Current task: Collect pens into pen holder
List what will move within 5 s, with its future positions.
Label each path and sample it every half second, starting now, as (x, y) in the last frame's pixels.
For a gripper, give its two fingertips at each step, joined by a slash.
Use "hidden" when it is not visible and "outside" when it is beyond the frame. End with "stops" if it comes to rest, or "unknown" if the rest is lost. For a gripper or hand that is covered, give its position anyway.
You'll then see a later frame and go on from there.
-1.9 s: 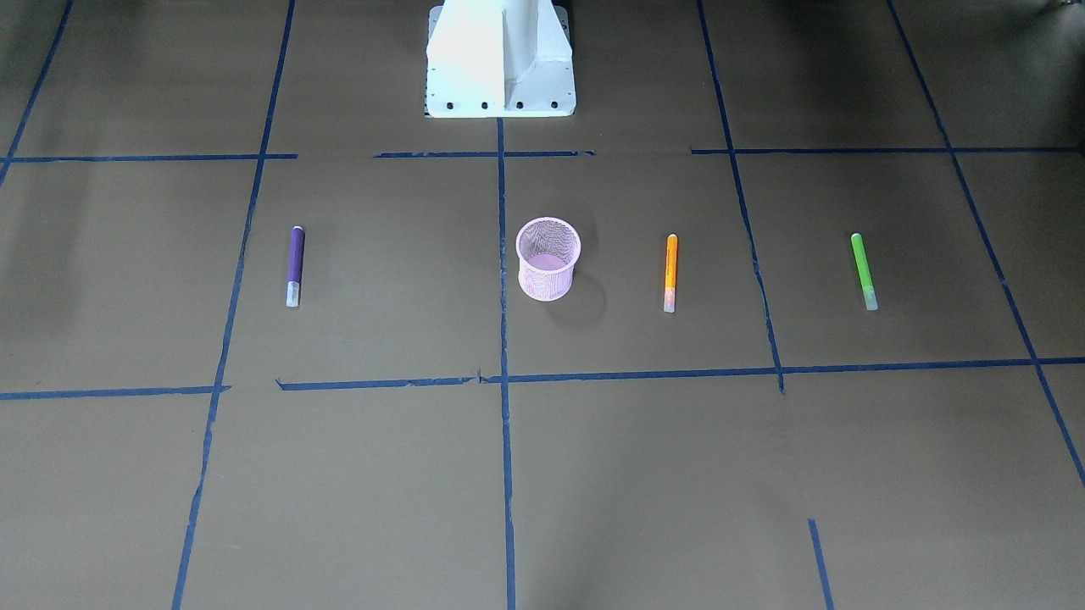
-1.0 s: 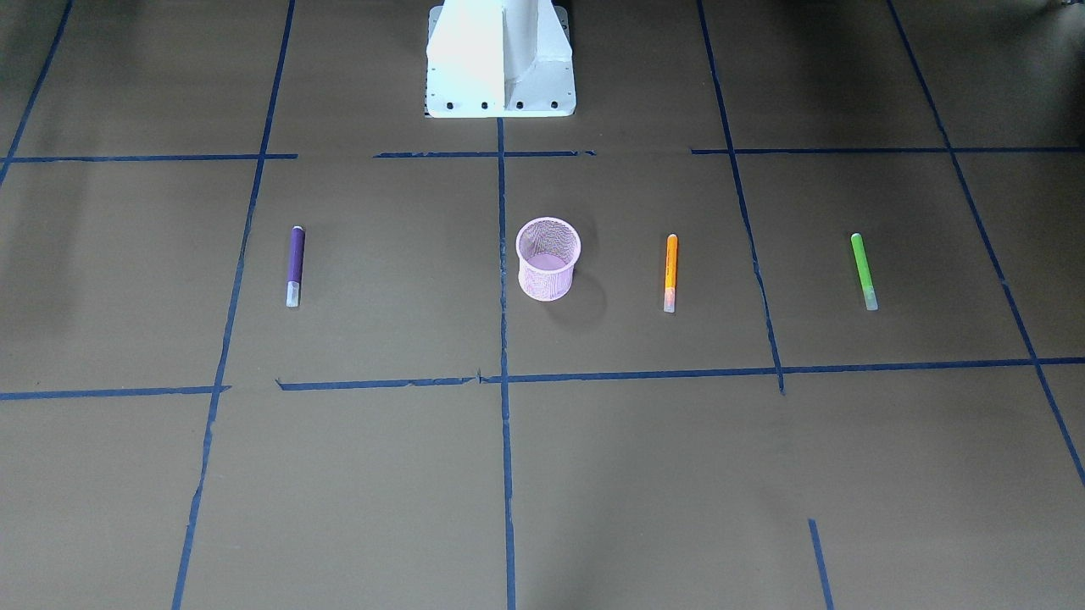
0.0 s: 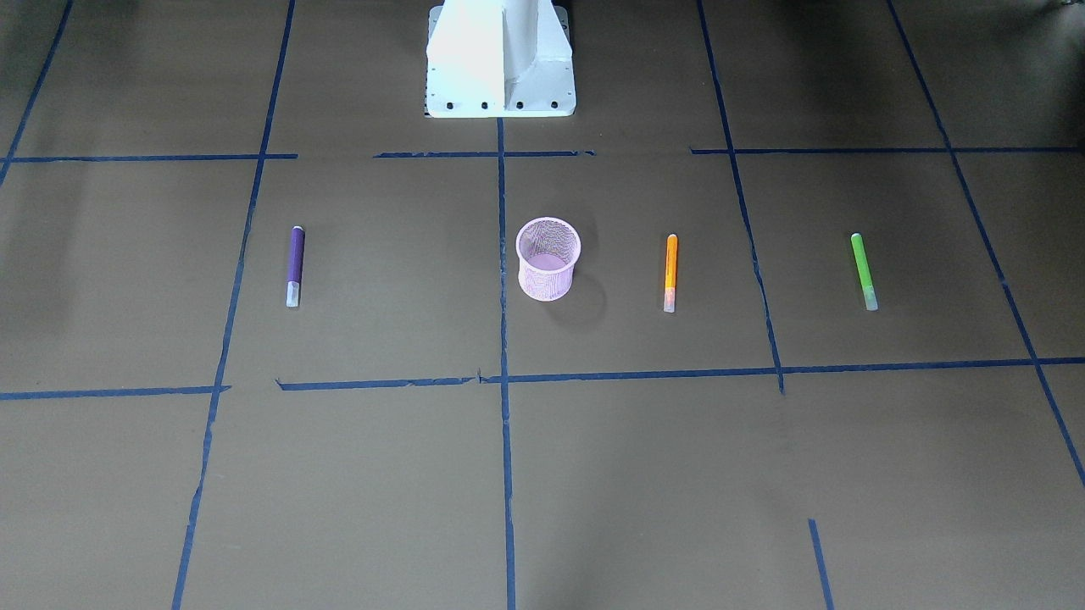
green pen: (865, 271) (865, 271) (865, 271) (865, 271) (865, 271) (865, 271) (865, 271) (859, 268) (845, 260) (830, 252) (785, 218)
robot's left gripper: outside/(1082, 151) outside/(1040, 160) (994, 214)/(934, 201) (910, 259)/(853, 245) (906, 278)/(850, 267) (905, 281)/(850, 271) (894, 288)/(847, 279) (879, 289)/(851, 284) (864, 288)/(854, 286) (832, 269)/(821, 265) (787, 234)/(775, 228)

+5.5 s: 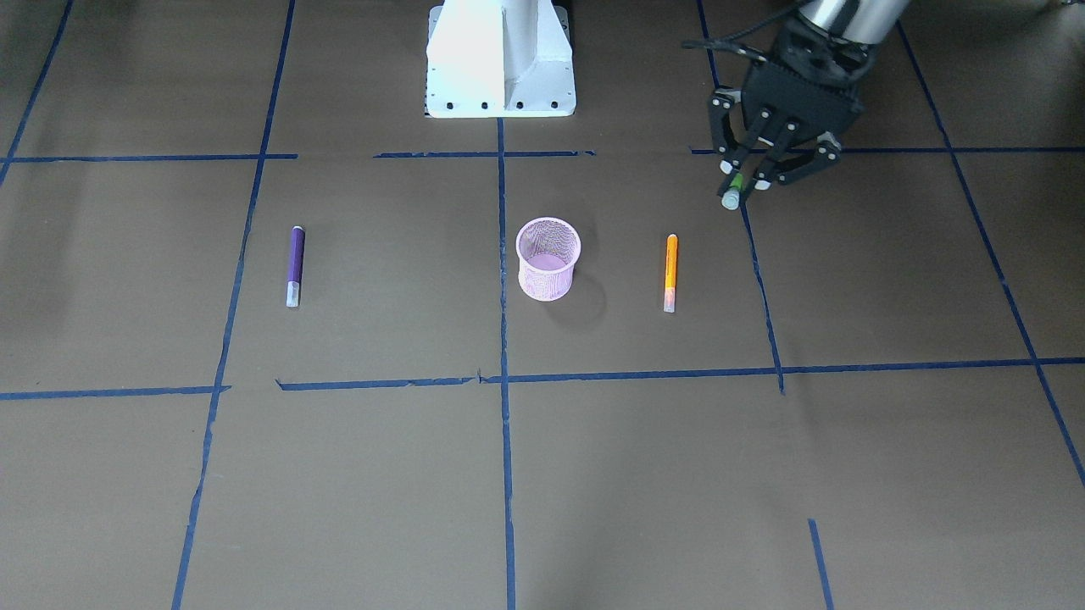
green pen: (737, 181) (671, 203) (605, 225) (555, 243) (557, 246) stops
robot's left gripper: (736, 202)/(722, 195) (632, 195)/(619, 190) (581, 222)/(568, 218) (555, 246)/(542, 243) (548, 238)/(534, 233) (566, 240)/(524, 227) (591, 236)/(523, 213) (654, 266)/(585, 248) (665, 271)/(597, 254) stops

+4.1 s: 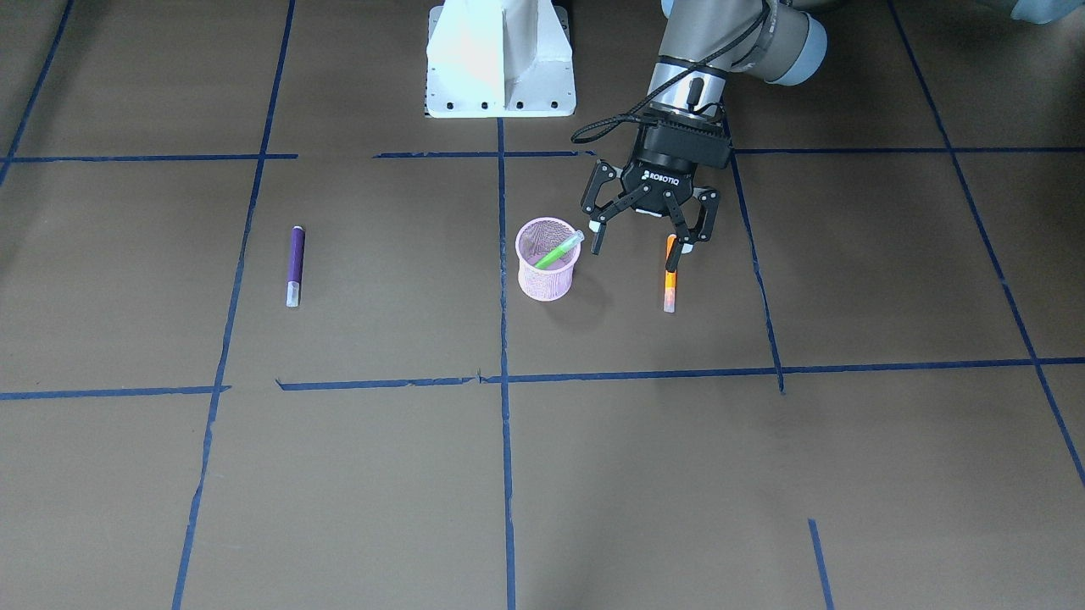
yellow pen: hidden hidden hidden hidden hidden hidden hidden (94, 305) (244, 265) (395, 225) (502, 202)
robot's left gripper: (666, 270)/(597, 254) (665, 269)/(596, 251) (664, 268)/(595, 251) (664, 268)/(595, 250) (664, 266)/(595, 248) (668, 267)/(599, 250) (679, 271)/(611, 255) (724, 286)/(657, 274) (770, 296)/(704, 285) (779, 296)/(715, 288) (782, 298)/(718, 291)
robot's right gripper: outside outside outside outside outside outside outside (106, 312)/(92, 319) (342, 263)/(329, 270) (472, 214)/(459, 221) (516, 196)/(504, 202)

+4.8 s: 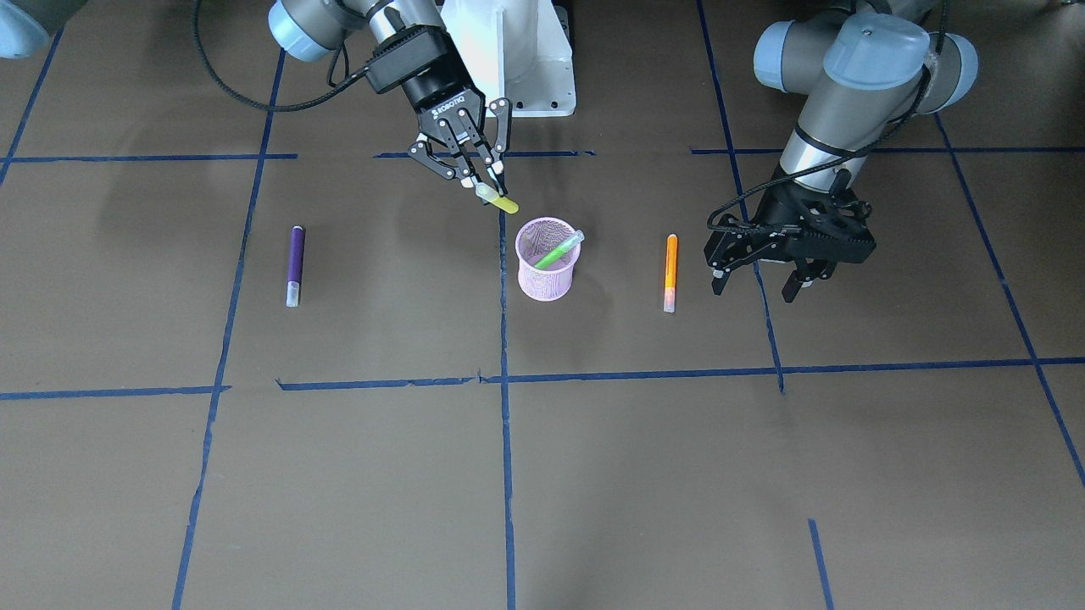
yellow pen: (497, 198) (512, 211) (528, 223) (536, 236) (540, 250) (542, 261) stops
robot's left gripper: (782, 298)/(717, 290) (786, 296)/(722, 289) (789, 293)/(725, 286) (788, 294)/(724, 287) (770, 283)/(708, 275) (743, 278)/(681, 268) (725, 291)/(664, 276) (712, 292)/(654, 273) (707, 302)/(649, 285) (698, 292)/(643, 276) (695, 291)/(646, 277)
robot's right gripper: (505, 196)/(492, 203) (534, 207)/(521, 213) (540, 222)/(527, 227) (553, 222)/(520, 236) (570, 191)/(508, 220) (555, 191)/(492, 222) (514, 218)/(448, 248) (431, 244)/(362, 271) (366, 250)/(296, 271) (358, 251)/(288, 272) (358, 251)/(288, 272)

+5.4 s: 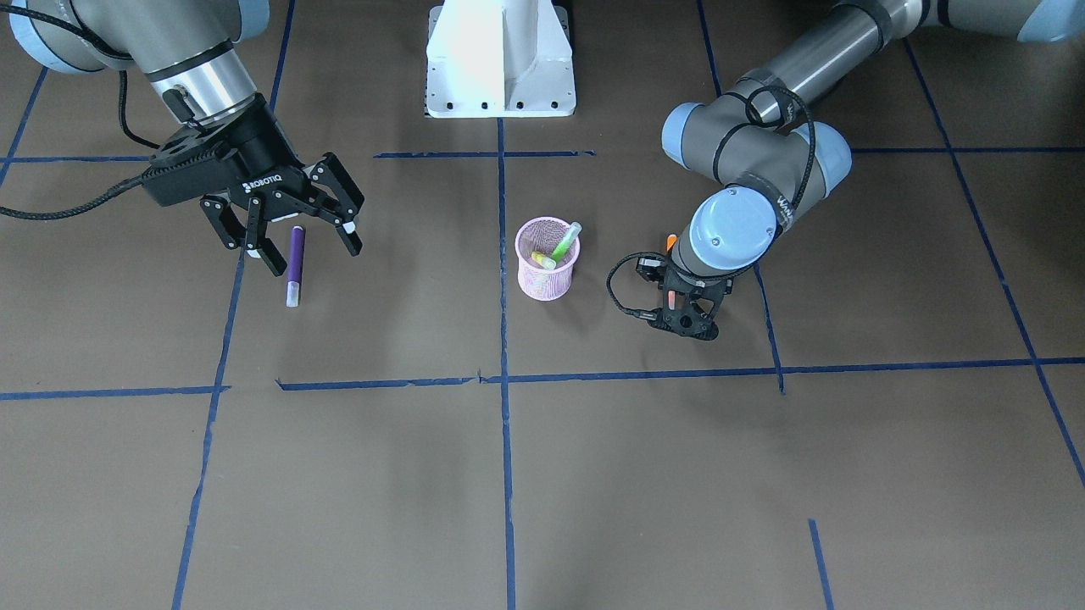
orange pen: (670, 273) (673, 273) (645, 274) (615, 275) (588, 272) (567, 253) (547, 233) (539, 239) (534, 253) stops
robot's left gripper: (681, 287)/(659, 281) (679, 286)/(662, 282) (672, 292)/(662, 289) (633, 284)/(621, 280) (581, 287)/(568, 281) (556, 260)/(544, 254) (546, 237)/(535, 231) (551, 232)/(540, 226) (557, 227)/(528, 210) (567, 221)/(521, 190) (588, 216)/(527, 175)
robot's right gripper: (357, 252)/(287, 272) (349, 255)/(279, 274) (348, 252)/(278, 271) (347, 250)/(277, 269) (346, 251)/(276, 270) (345, 253)/(276, 271) (345, 256)/(275, 274) (344, 259)/(275, 277) (341, 261)/(272, 278) (340, 268)/(271, 283) (329, 279)/(264, 286)

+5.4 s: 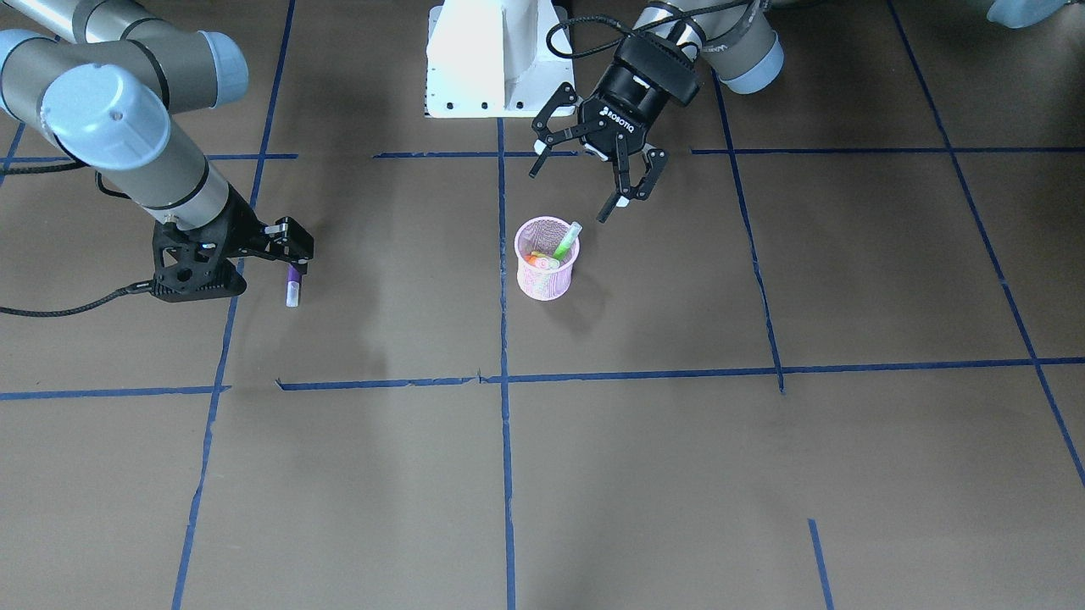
purple pen: (295, 266) (295, 266) (295, 266) (295, 266) (295, 266) (295, 266) (296, 266) (297, 266) (301, 268) (363, 242) (424, 217)
robot's left gripper: (595, 220)/(533, 179) (605, 226)/(543, 186) (608, 230)/(546, 192) (612, 232)/(551, 195) (615, 231)/(554, 194) (616, 230)/(555, 193) (618, 229)/(556, 192) (628, 231)/(567, 196) (631, 231)/(570, 197) (631, 231)/(570, 197) (648, 237)/(587, 205)
robot's right gripper: (305, 270)/(239, 278) (305, 272)/(244, 282) (317, 263)/(263, 272) (323, 267)/(272, 271) (326, 273)/(279, 273) (321, 274)/(279, 274) (317, 275)/(279, 274) (307, 276)/(288, 275) (306, 276)/(296, 276) (348, 248)/(336, 250) (434, 223)/(422, 226)

